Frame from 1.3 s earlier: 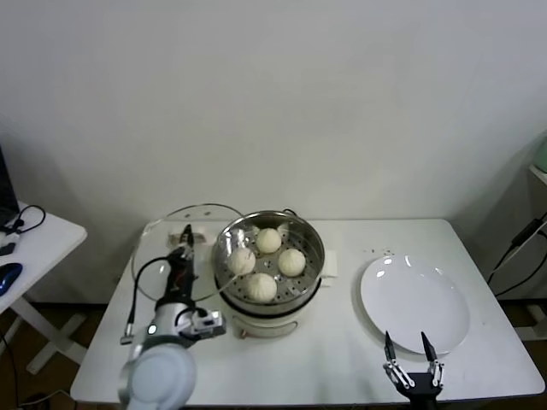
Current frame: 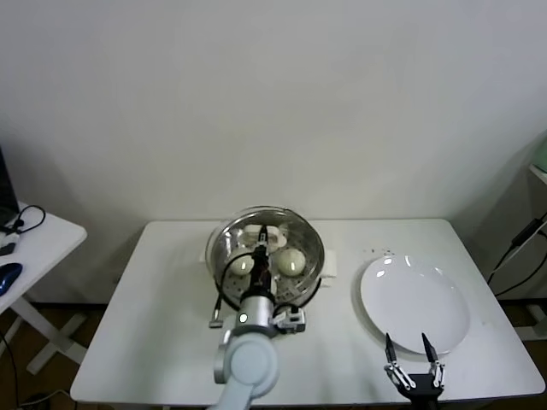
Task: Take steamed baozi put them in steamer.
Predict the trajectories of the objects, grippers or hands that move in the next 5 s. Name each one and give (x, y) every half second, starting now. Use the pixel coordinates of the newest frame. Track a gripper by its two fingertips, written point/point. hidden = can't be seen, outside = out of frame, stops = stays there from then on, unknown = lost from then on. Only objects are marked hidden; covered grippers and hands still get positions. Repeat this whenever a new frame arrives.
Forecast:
robot's left gripper: (260, 227)/(260, 229) (267, 227)/(267, 229) (270, 229)/(271, 231) (268, 231)/(269, 233) (271, 232)/(271, 234) (270, 234)/(271, 236) (271, 233)/(271, 236) (271, 228)/(272, 239) (269, 227)/(270, 241) (261, 234)/(264, 247) (229, 243)/(237, 254)

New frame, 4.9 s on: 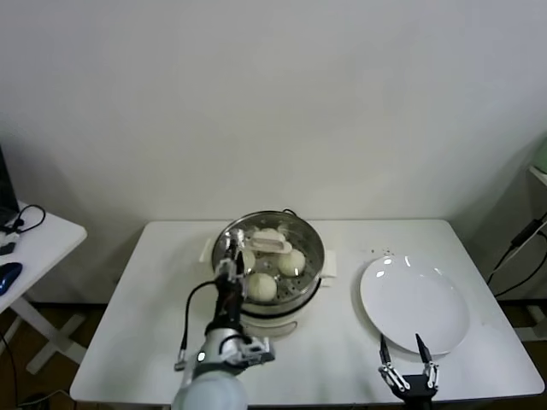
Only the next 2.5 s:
robot's left gripper: (239, 240)/(245, 252) (189, 255)/(219, 269) (142, 282)/(181, 282) (121, 307)/(157, 301) (119, 315)/(154, 308) (121, 316)/(157, 310)

